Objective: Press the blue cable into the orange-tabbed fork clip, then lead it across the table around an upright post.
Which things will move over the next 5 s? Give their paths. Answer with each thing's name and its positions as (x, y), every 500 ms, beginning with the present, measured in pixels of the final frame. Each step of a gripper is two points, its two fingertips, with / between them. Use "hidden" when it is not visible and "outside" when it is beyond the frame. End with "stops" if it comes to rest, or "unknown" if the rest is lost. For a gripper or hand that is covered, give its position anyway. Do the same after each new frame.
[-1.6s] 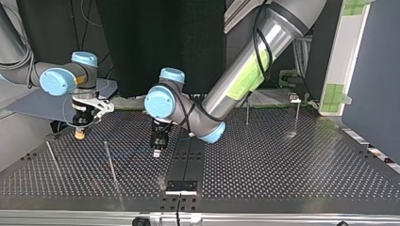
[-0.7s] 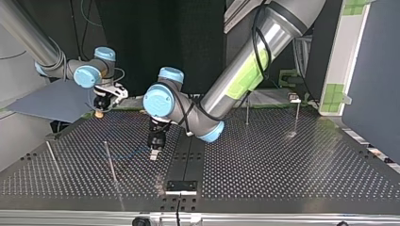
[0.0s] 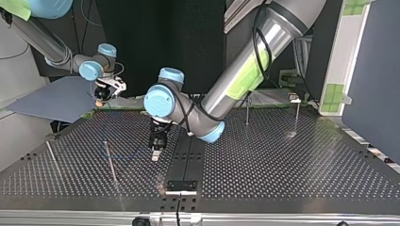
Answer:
left gripper: (99, 106)/(100, 104) (95, 100)/(96, 98) (95, 93)/(97, 91) (98, 89)/(100, 87) (100, 89)/(101, 87) stops
right gripper: (155, 160)/(156, 157) (157, 162)/(158, 158) (160, 161)/(161, 157) (162, 162)/(163, 158) (162, 158)/(163, 155) (159, 152)/(160, 149) (146, 152)/(148, 149) (123, 152)/(126, 149) (123, 149)/(126, 145) (128, 149)/(130, 146) (132, 150)/(134, 146)

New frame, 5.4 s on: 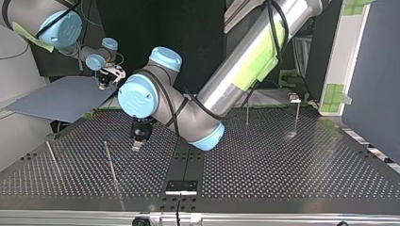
right gripper: (136, 150)/(137, 147) (139, 149)/(140, 146) (144, 154)/(145, 150) (145, 154)/(144, 144) (147, 152)/(143, 139) (152, 141)/(148, 130) (166, 127)/(161, 118) (179, 114)/(174, 106) (193, 98)/(188, 90) (205, 85)/(200, 79) (217, 72)/(212, 66)

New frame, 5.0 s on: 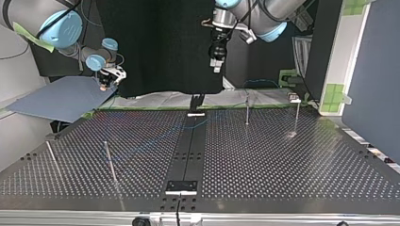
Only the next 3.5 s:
right gripper: (217, 72)/(212, 66) (224, 63)/(221, 58) (225, 66)/(222, 61) (226, 69)/(223, 64) stops

